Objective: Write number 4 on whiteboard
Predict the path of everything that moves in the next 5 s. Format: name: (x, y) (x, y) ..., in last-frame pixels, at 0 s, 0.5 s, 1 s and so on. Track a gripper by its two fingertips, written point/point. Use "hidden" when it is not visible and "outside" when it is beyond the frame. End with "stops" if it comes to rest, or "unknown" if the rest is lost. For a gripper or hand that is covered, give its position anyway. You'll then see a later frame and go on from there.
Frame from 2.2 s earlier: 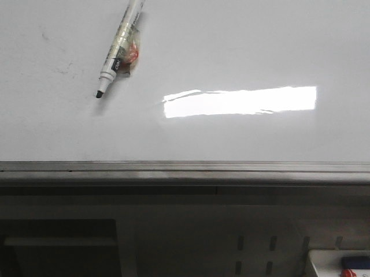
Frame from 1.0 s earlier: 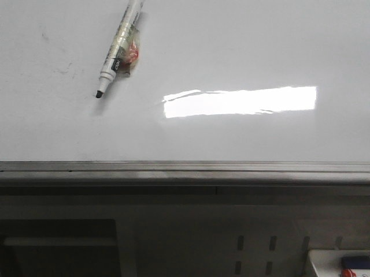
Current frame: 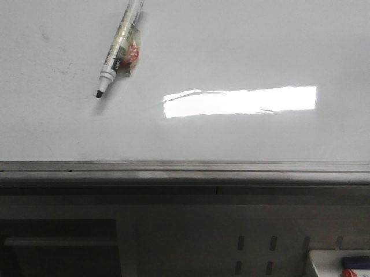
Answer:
white marker with taped red magnet: (123, 43) (123, 43) (123, 43) (137, 35) (156, 25) (168, 24) (176, 29) (193, 33) (238, 34) (270, 31) (263, 29)
left gripper: outside (36, 40)/(0, 48) (109, 63)/(70, 67) (130, 68)/(102, 56) (132, 67)/(119, 38) (138, 72)/(132, 31) (147, 80)/(143, 32) (145, 63)/(153, 31) outside outside outside
right gripper: outside outside outside outside outside outside (178, 33)/(176, 13) (192, 32)/(191, 13) (239, 32)/(239, 15) (270, 32)/(272, 18) (262, 30)/(265, 18)

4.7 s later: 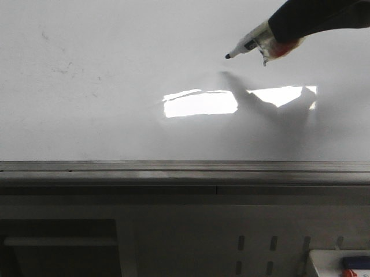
white marker with taped red magnet: (273, 29) (256, 29) (225, 47) (204, 70) (304, 50) (253, 0) (248, 21) (253, 40) hidden hidden (112, 1)
right gripper: (273, 31)/(275, 18) (255, 30)/(257, 18) (223, 47)/(226, 25) (202, 70)/(206, 26) (305, 46)/(311, 32) outside (246, 23)/(251, 12) (252, 36)/(258, 22) outside outside outside

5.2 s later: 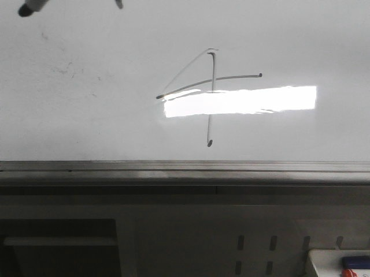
white marker with taped red magnet: (61, 0) hidden hidden (113, 9) (109, 43) (112, 49) (115, 58) stops
left gripper: outside outside outside (131, 35)/(111, 46) (128, 43)/(117, 76) (133, 44)/(122, 80) (137, 40)/(130, 75) (132, 52)/(73, 65) outside outside outside

